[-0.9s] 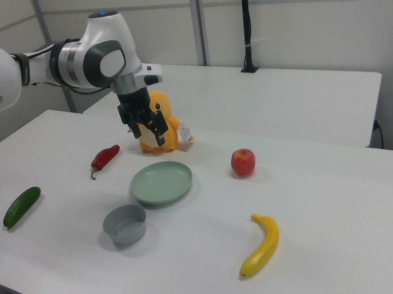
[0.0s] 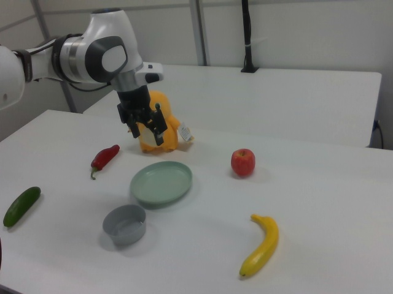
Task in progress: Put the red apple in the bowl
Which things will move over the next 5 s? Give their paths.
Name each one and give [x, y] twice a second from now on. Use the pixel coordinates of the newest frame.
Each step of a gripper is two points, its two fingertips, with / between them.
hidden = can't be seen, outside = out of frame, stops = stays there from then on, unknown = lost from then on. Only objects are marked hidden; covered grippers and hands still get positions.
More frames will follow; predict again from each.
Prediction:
red apple: [243, 162] [243, 162] [243, 162] [243, 162] [243, 162] [243, 162] [243, 162] [243, 162] [245, 162] [247, 162] [215, 168]
gripper: [157, 143]/[135, 137] [138, 151]/[118, 144] [136, 152]/[117, 144] [131, 150]/[111, 142] [146, 144]/[127, 136] [198, 149]/[180, 140] [239, 147]/[219, 139] [249, 159]/[229, 151] [250, 166]/[231, 160] [249, 166]/[234, 161] [231, 157]/[216, 153]

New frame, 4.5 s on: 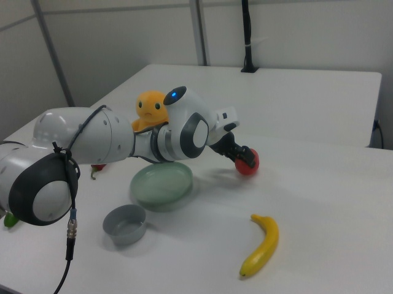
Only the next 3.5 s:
red apple: [247, 162] [213, 168] [180, 175] [147, 182] [130, 198] [123, 208] [126, 214] [127, 217]
gripper: [249, 165]/[234, 161] [230, 158]/[215, 154] [191, 172]/[176, 169] [149, 183]/[133, 181] [126, 204]/[110, 201] [126, 203]/[105, 200] [130, 182]/[109, 179] [135, 141]/[115, 133]

